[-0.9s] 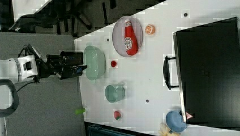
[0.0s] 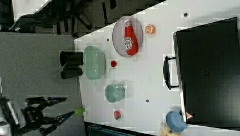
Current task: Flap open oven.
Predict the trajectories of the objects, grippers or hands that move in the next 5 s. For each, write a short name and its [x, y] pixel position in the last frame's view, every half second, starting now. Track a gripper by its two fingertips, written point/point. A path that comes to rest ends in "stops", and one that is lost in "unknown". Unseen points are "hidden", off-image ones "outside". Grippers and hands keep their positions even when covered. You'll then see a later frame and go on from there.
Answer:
oven door with black handle: [175, 73] [175, 73] [175, 73] [175, 73] [175, 73] [175, 73] [175, 73] [175, 73] [173, 72] [171, 71] [169, 71]
black robot gripper: [75, 112]/[67, 98] [89, 107]/[85, 100] [109, 103]/[107, 100] [132, 95]/[132, 93] [154, 85]/[156, 84] [169, 78]/[172, 78] [171, 77]/[175, 77] [174, 75]/[178, 75] [169, 75]/[173, 75] [165, 75]/[168, 75] [160, 75]/[162, 75]

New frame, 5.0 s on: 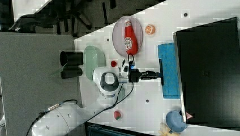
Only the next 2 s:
black robot gripper: [160, 76]/[163, 75] [152, 71]/[154, 71] [115, 71]/[115, 69] [91, 74]/[89, 71] [84, 80]/[81, 77]

